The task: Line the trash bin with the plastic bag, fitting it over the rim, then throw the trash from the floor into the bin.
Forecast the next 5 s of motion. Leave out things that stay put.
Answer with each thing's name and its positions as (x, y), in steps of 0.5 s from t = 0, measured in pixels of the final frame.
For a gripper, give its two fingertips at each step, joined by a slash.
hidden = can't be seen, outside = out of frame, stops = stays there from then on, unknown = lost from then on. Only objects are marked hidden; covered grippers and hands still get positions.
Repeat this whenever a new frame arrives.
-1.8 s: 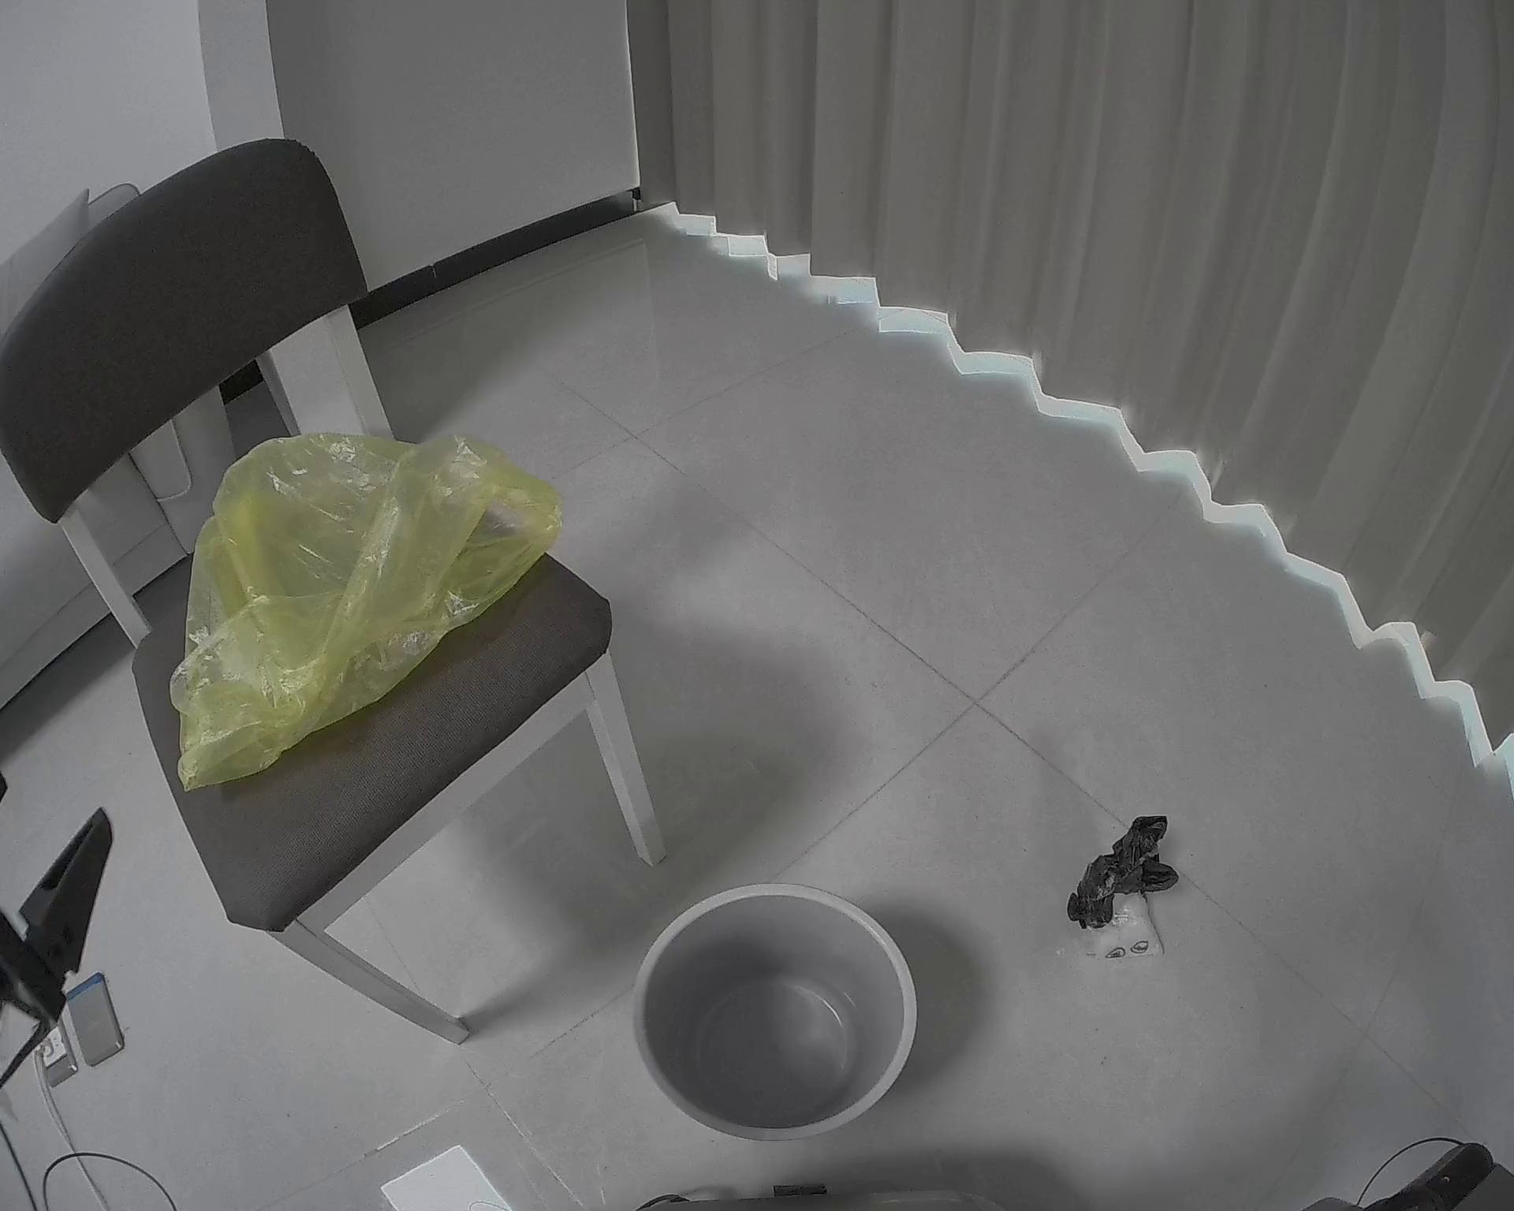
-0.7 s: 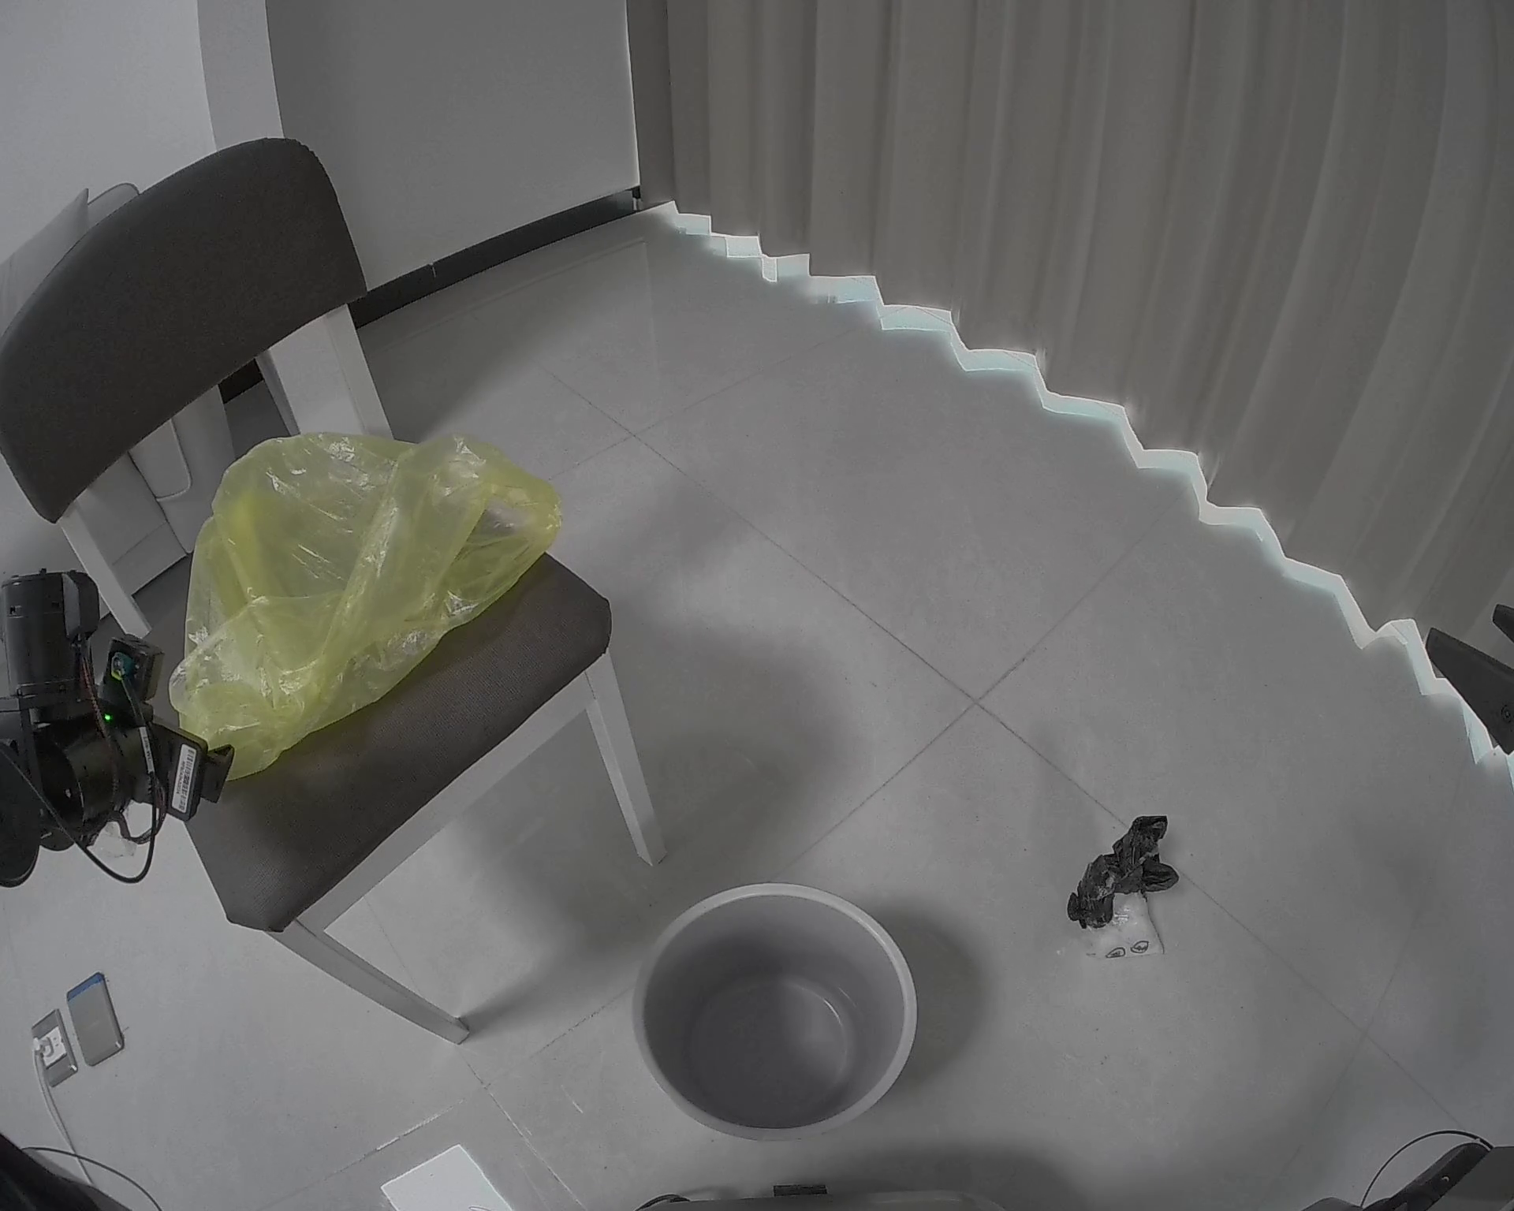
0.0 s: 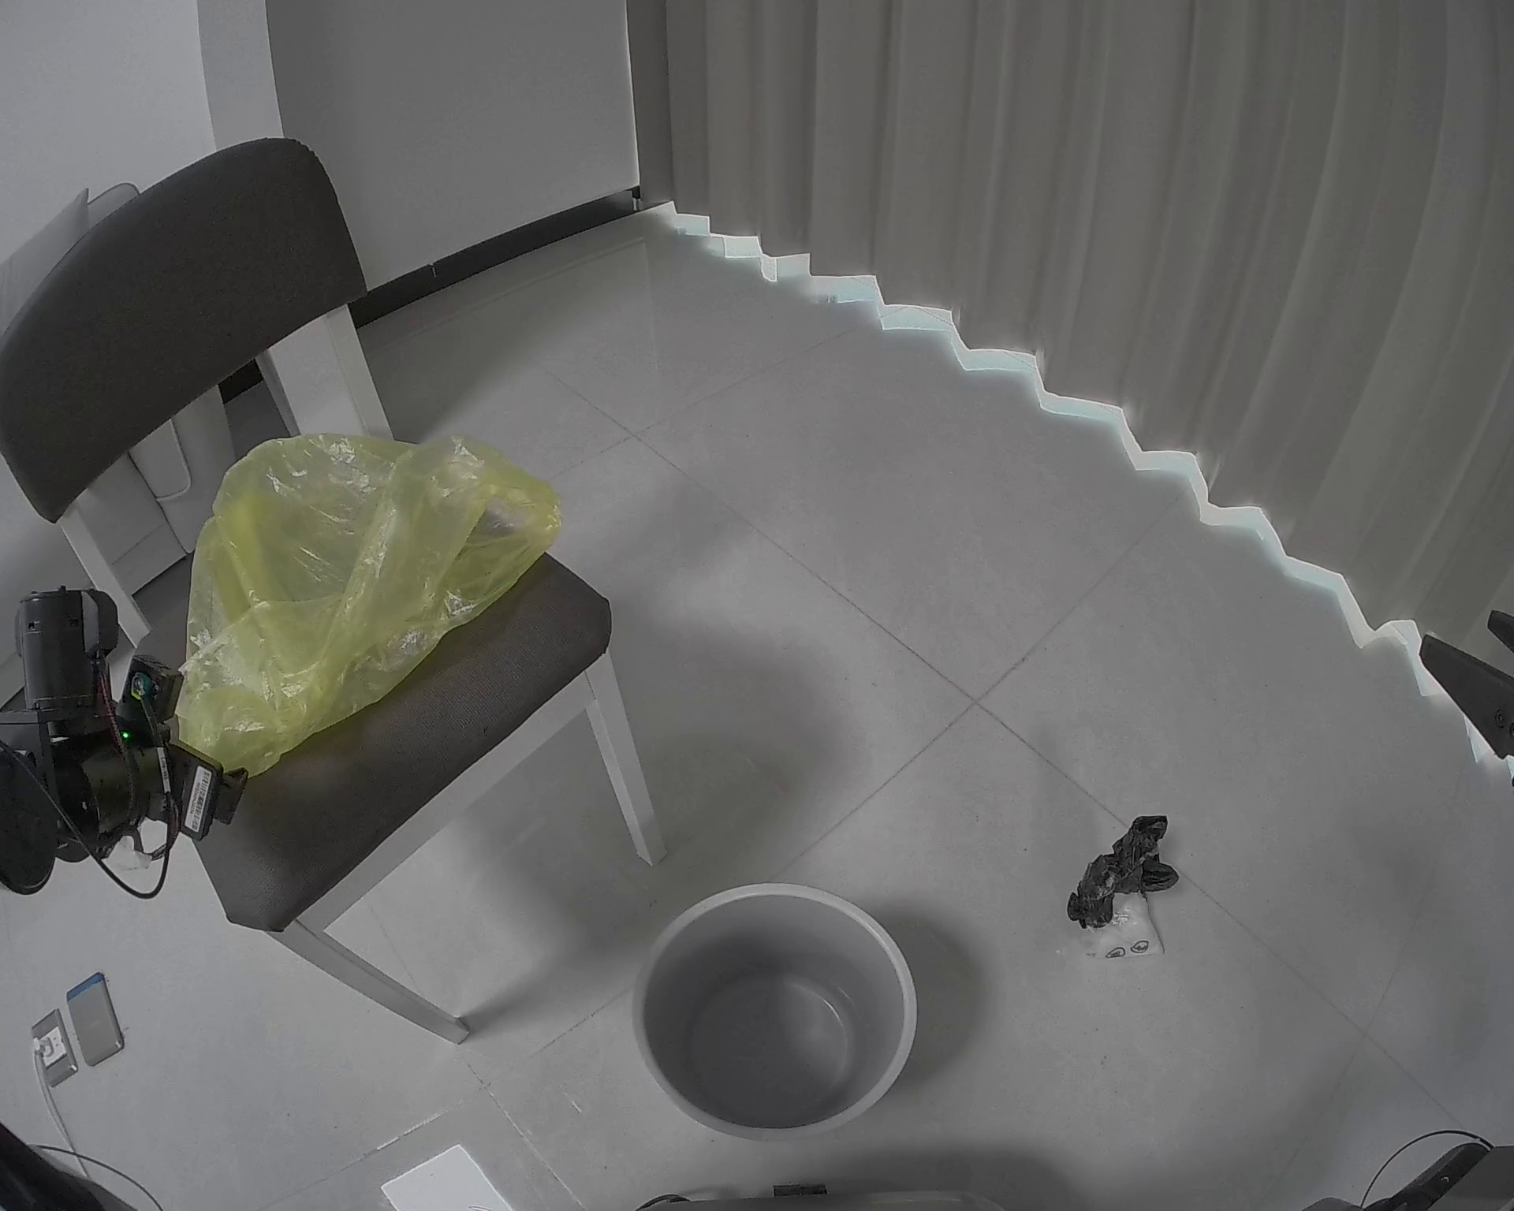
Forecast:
yellow plastic bag: (348, 584) (350, 582) (342, 580) (344, 574) (393, 519) (530, 519) (687, 535) (765, 551) (726, 568) (721, 579) (740, 598)
robot's left gripper: (144, 726)/(243, 785) (156, 715)/(252, 772) (172, 713)/(228, 743) (198, 692)/(203, 694) (253, 493)/(259, 496) (405, 354)/(412, 360) (503, 377)/(510, 385) (524, 354)/(531, 362) (531, 323)/(538, 331) (530, 306)/(537, 313) (548, 307)/(555, 314)
robot's right gripper: (1429, 642)/(1492, 622) (1424, 646)/(1489, 626) (1419, 650)/(1484, 629) (1417, 652)/(1483, 631) (1399, 683)/(1463, 648) (1338, 660)/(1392, 605) (1254, 475)/(1323, 480) (1171, 594)/(1255, 585) (1060, 619)/(1152, 621) (1021, 735)/(1114, 723) (1056, 754)/(1070, 752)

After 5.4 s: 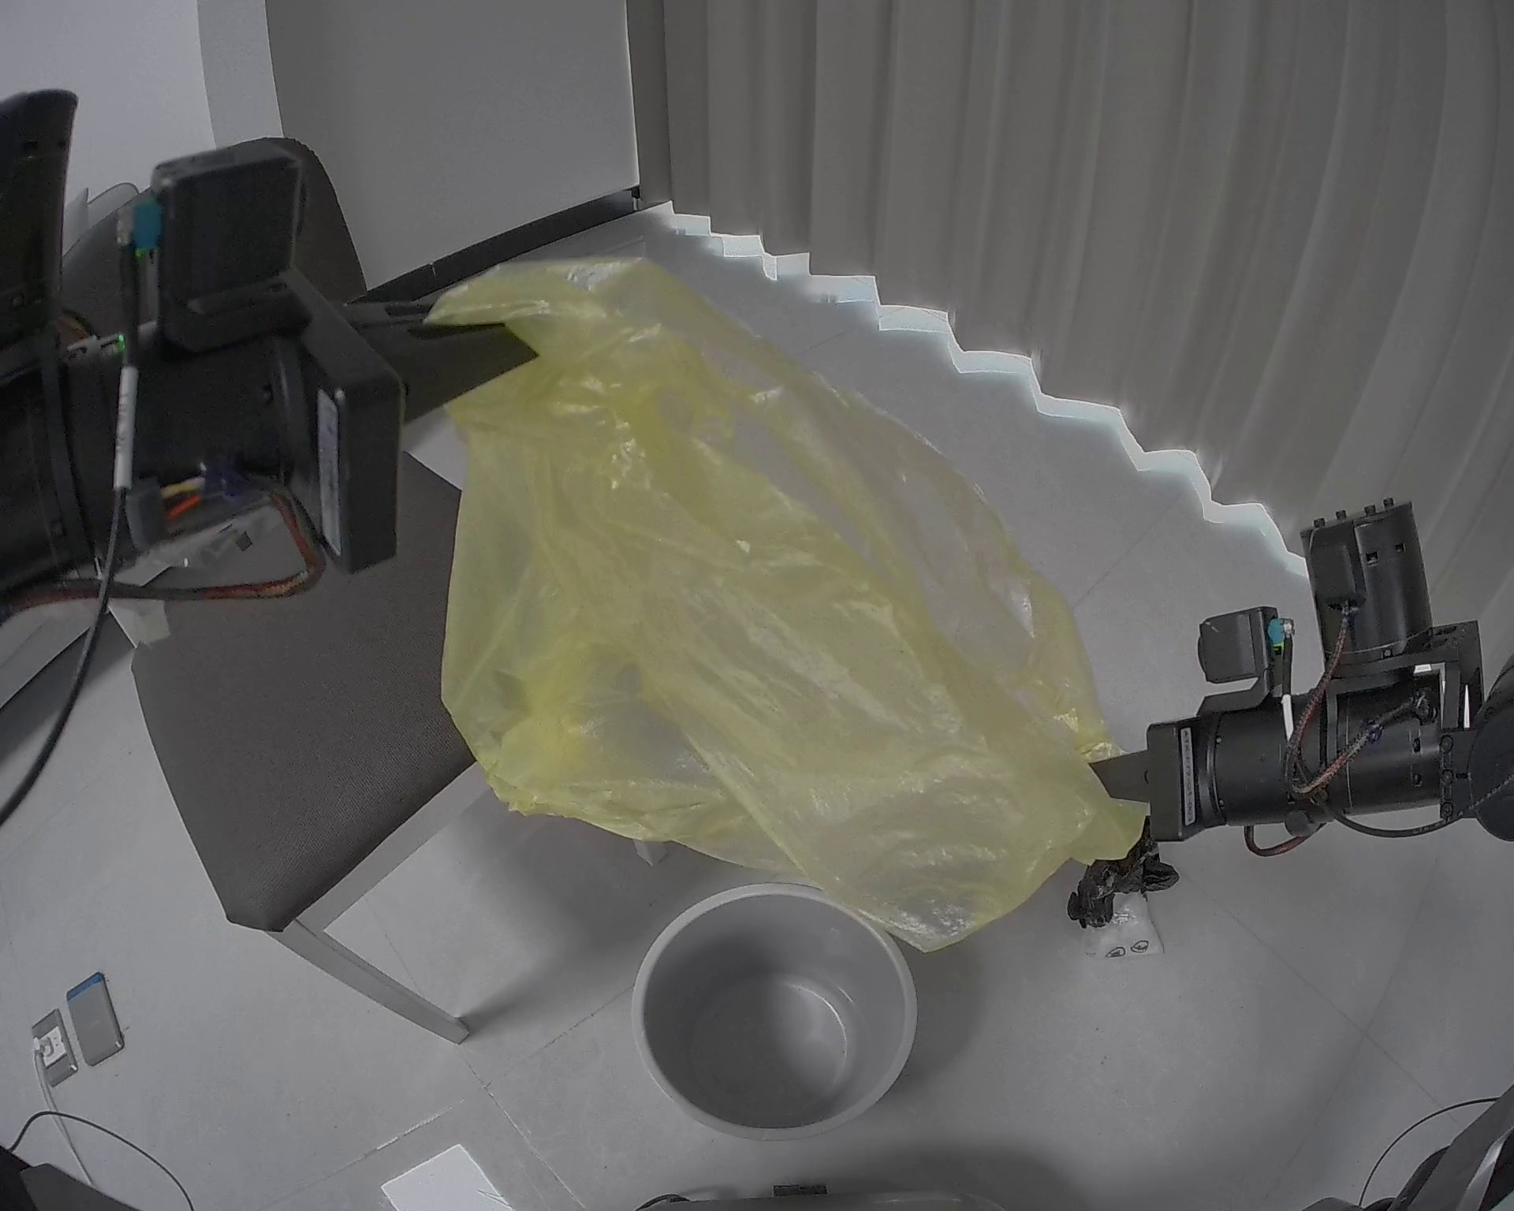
yellow plastic bag: (755, 620) (836, 788) (863, 906) (830, 942) (808, 958) (807, 970) (803, 940) (793, 912) (776, 922) (776, 936) (769, 938)
gray round trash bin: (774, 1010) (774, 1010) (774, 1010) (774, 1010) (774, 1008) (774, 1006) (772, 964) (771, 932) stops
robot's left gripper: (541, 348)/(549, 354) (591, 692)/(600, 694) (616, 831)/(624, 833) (624, 895)/(631, 897) (568, 894)/(574, 895) (618, 943)/(624, 945) (603, 905)/(609, 907) (611, 883)/(616, 884) (600, 916)/(605, 917) (601, 919)/(606, 920) (581, 922)/(620, 929)
robot's right gripper: (1069, 781)/(1073, 780) (1112, 867)/(1116, 866) (1086, 917)/(1090, 916) (1017, 934)/(1021, 933) (969, 945)/(973, 943) (981, 951)/(986, 950) (977, 935)/(981, 933) (954, 864)/(959, 863) (922, 906)/(926, 905) (907, 926)/(964, 909) (856, 860)/(948, 823)

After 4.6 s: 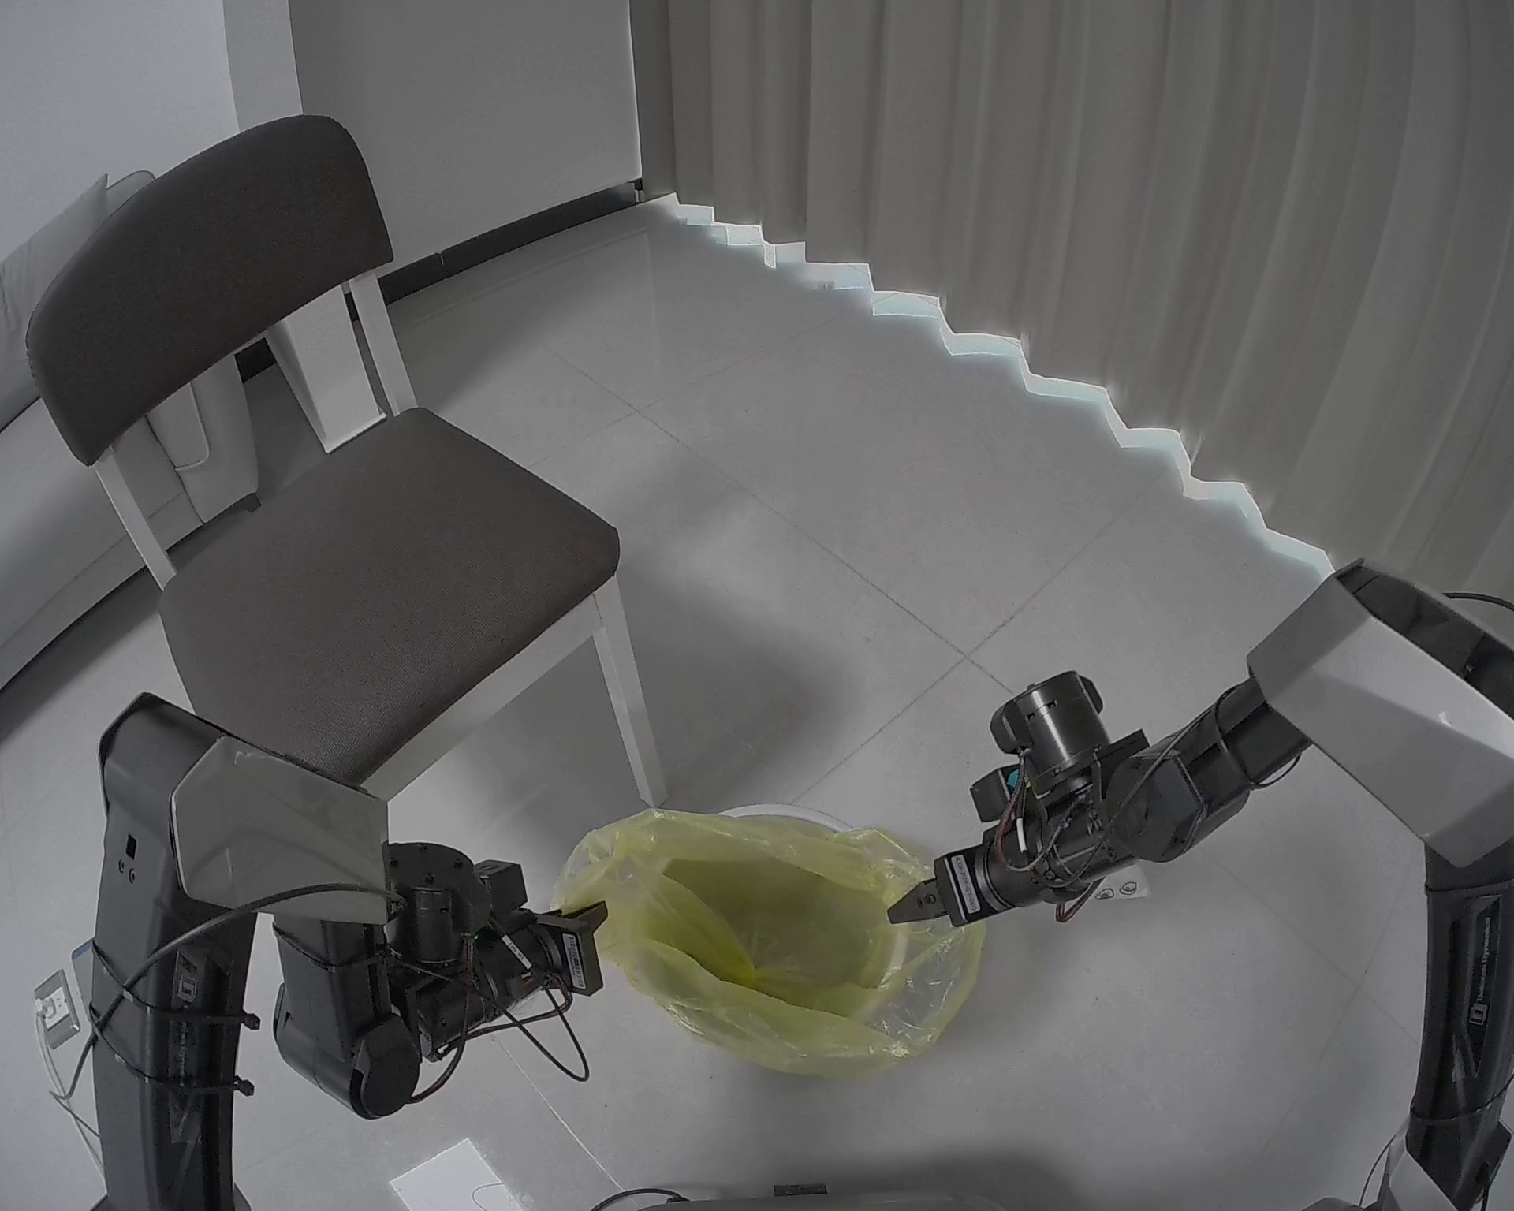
robot's left gripper: (601, 914)/(606, 915) (563, 919)/(639, 934) (517, 880)/(620, 902) (528, 786)/(632, 845) (634, 753)/(711, 846) (688, 791)/(758, 885) (680, 800)/(741, 885) (739, 783)/(743, 787) (760, 749)/(765, 752) (762, 783)/(771, 789) (706, 763)/(795, 819)
robot's right gripper: (896, 916)/(980, 893) (842, 861)/(934, 821) (858, 879)/(947, 833) (931, 933)/(1019, 883) (1025, 909)/(1116, 851) (1051, 896)/(1140, 836) (1040, 896)/(1129, 837) (1027, 870)/(1118, 815) (1013, 852)/(1104, 804) (1007, 876)/(1097, 831) (988, 885)/(1077, 841)

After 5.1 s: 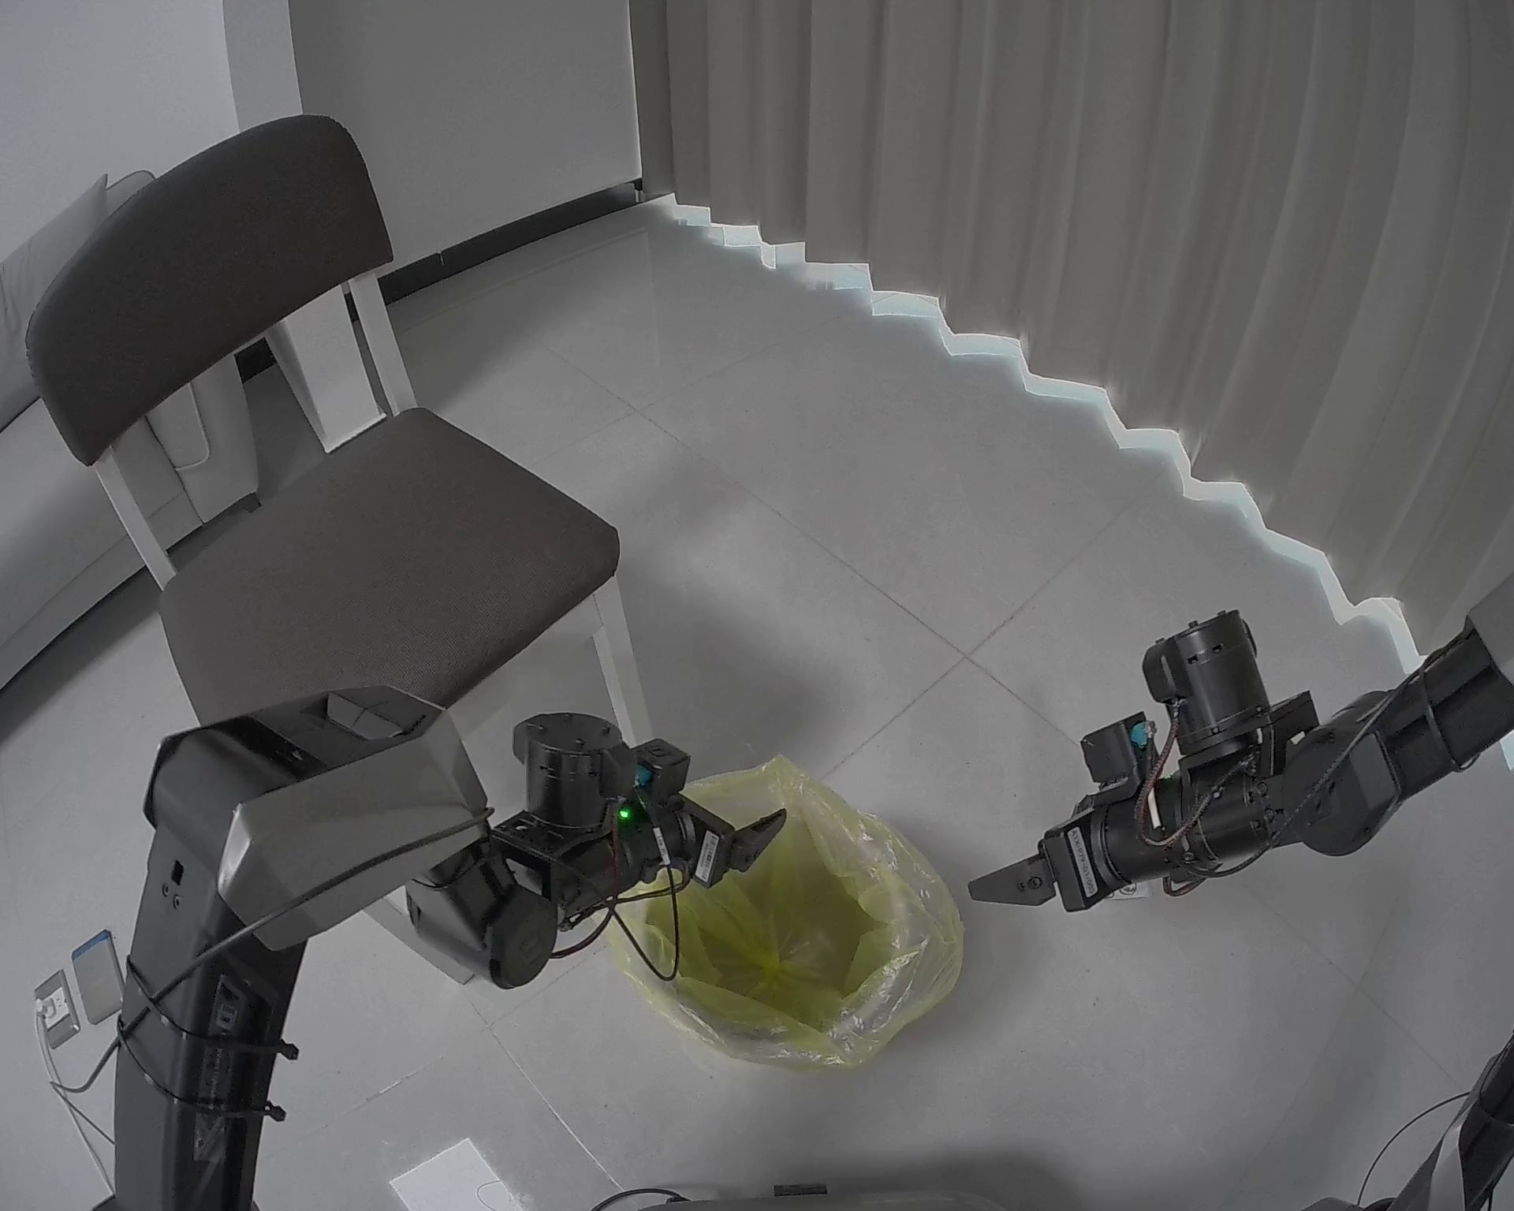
robot's left gripper: (689, 765)/(780, 821) (589, 784)/(684, 831) (575, 830)/(668, 874) (570, 846)/(663, 886) (586, 862)/(614, 873) (601, 876)/(606, 878) (608, 887)/(613, 889) (619, 896)/(623, 898) (614, 891)/(618, 893) stops
robot's right gripper: (976, 888)/(1066, 844) (925, 929)/(1014, 883) (886, 952)/(973, 909) (934, 941)/(938, 939) (938, 940)/(942, 938) (951, 936)/(955, 933) (936, 933)/(940, 931) (925, 955)/(938, 946) (921, 917)/(1005, 863) (821, 810)/(909, 761) (810, 829)/(855, 805)

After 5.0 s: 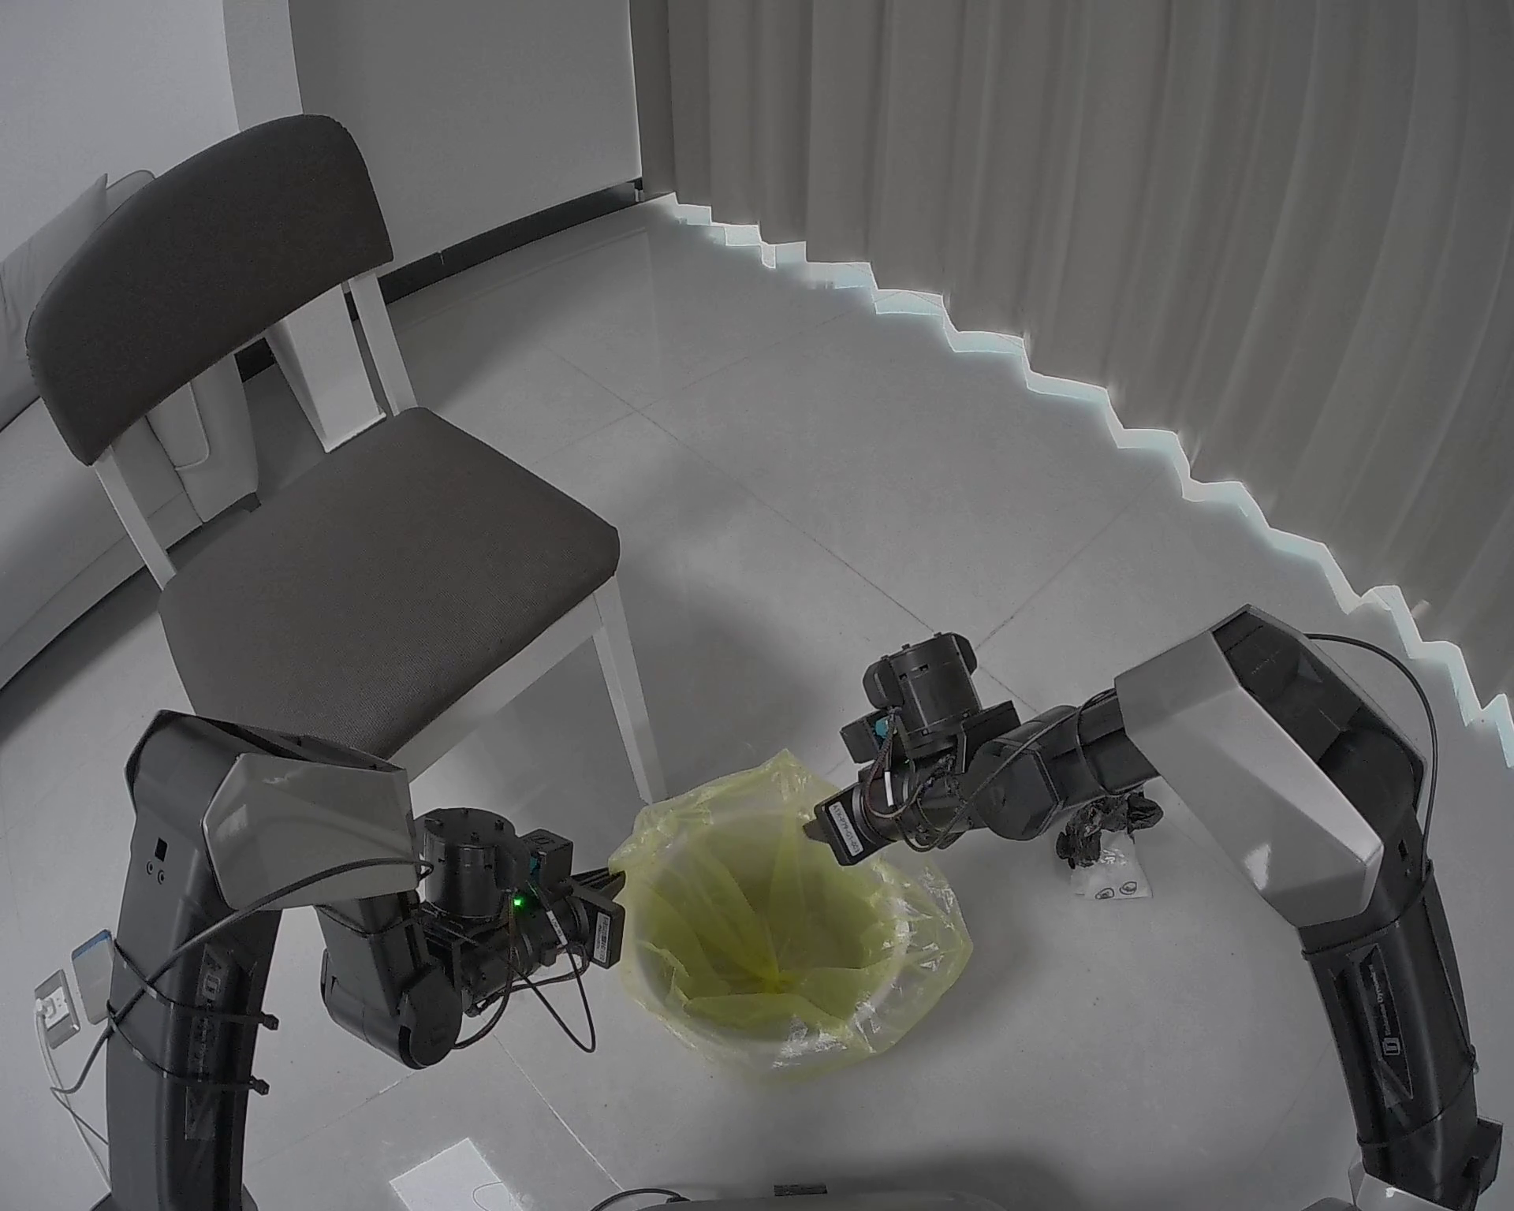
yellow plastic bag: (785, 920) (781, 915) (776, 934) (776, 936) (774, 938) (768, 941) stops
robot's left gripper: (619, 880)/(623, 883) (614, 886)/(618, 888) (608, 878)/(612, 880) (610, 884)/(614, 886) (619, 880)/(624, 882) (610, 875)/(614, 877) (612, 878)/(617, 880) (606, 869)/(635, 880) (557, 844)/(648, 873) (554, 844)/(644, 867) (556, 815)/(645, 841)
robot's right gripper: (810, 829)/(855, 805) (835, 792)/(839, 790) (849, 821)/(853, 819) (834, 836)/(905, 806) (877, 846)/(963, 810) (917, 950)/(999, 894) (918, 946)/(994, 888) (916, 957)/(991, 900) (920, 962)/(995, 906) (920, 953)/(996, 896) (920, 945)/(994, 887)

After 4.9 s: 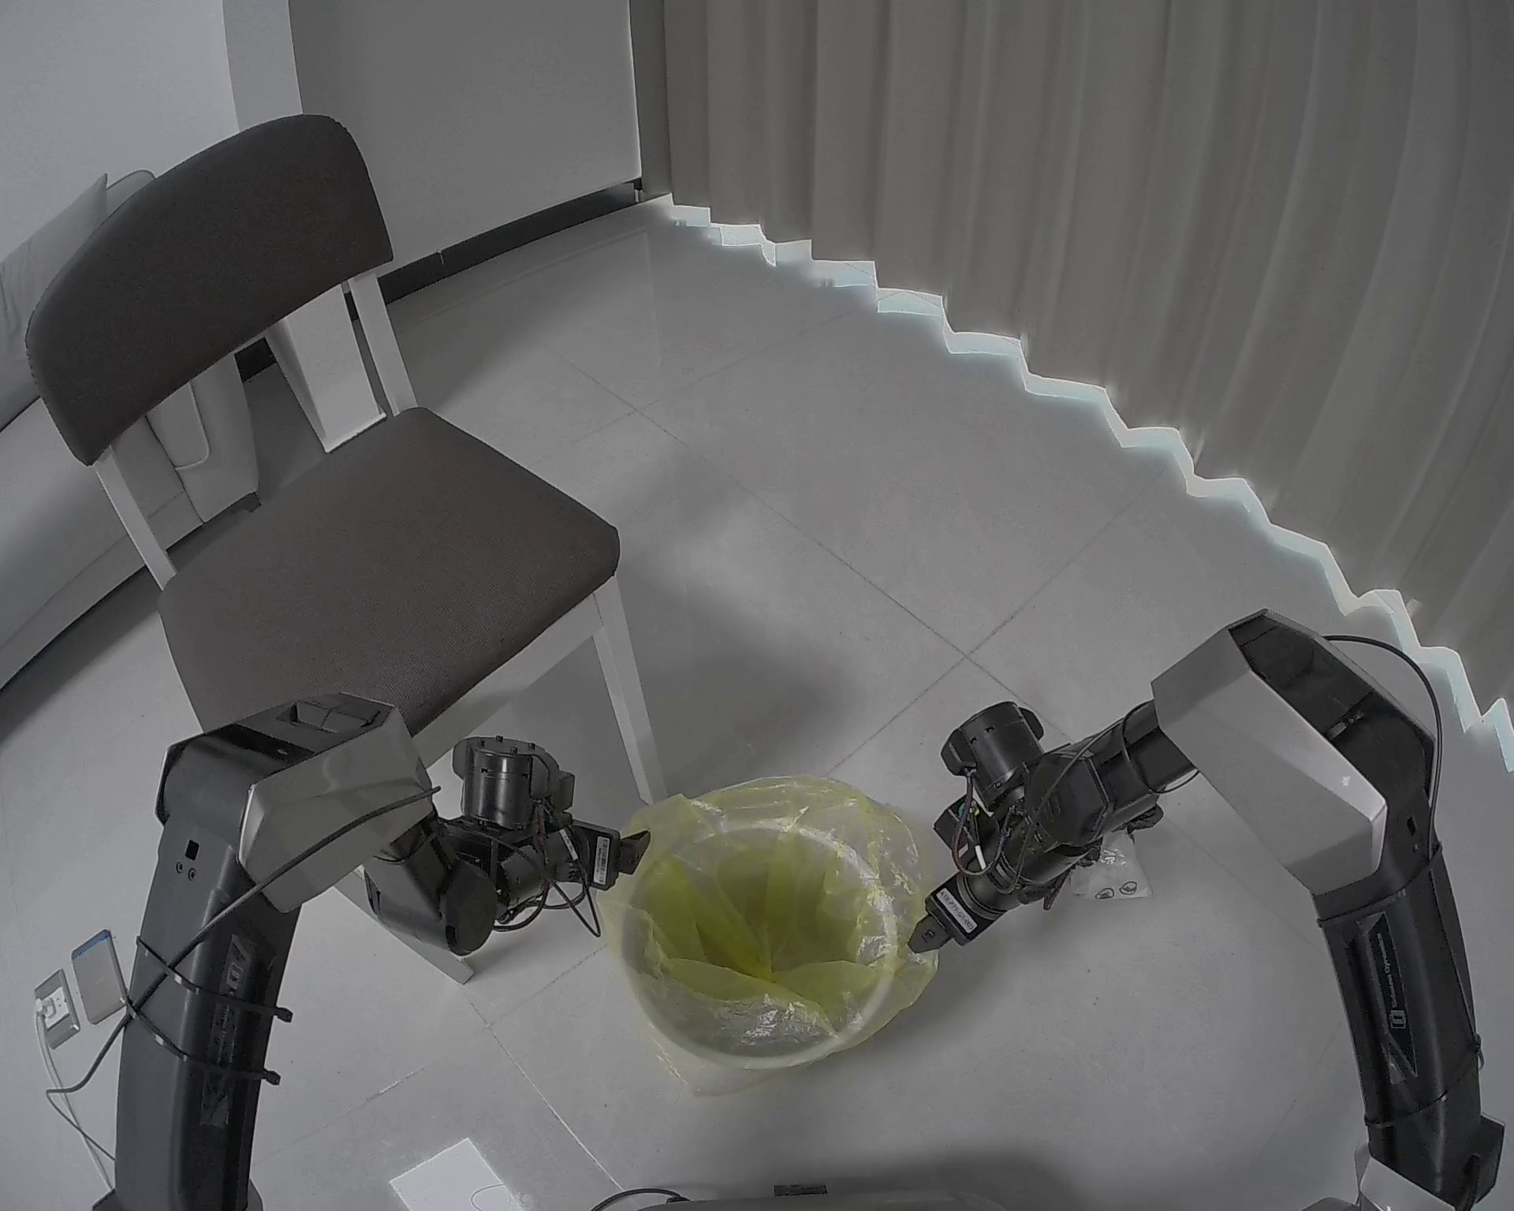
yellow plastic bag: (764, 930) (766, 932) (771, 932) (769, 936) (766, 940) (766, 941) (763, 930) (760, 881) (759, 847) stops
gray round trash bin: (759, 944) (759, 944) (757, 944) (756, 945) (755, 946) (755, 946) (755, 937) (755, 887) (755, 851) stops
robot's left gripper: (556, 818)/(645, 844) (554, 821)/(644, 847) (550, 827)/(641, 853) (534, 833)/(628, 859) (525, 842)/(619, 867) (525, 836)/(619, 863) (532, 856)/(624, 890) (525, 848)/(618, 882) (545, 822)/(639, 858) (533, 822)/(628, 857) (532, 830)/(627, 870)
robot's right gripper: (919, 944)/(994, 886) (926, 950)/(999, 891) (941, 861)/(1022, 804) (874, 832)/(960, 786) (871, 864)/(954, 818) (921, 832)/(1006, 792) (989, 812)/(1076, 778) (975, 811)/(1063, 774) (858, 804)/(950, 758) (977, 766)/(1061, 734) (1058, 753)/(1136, 735)

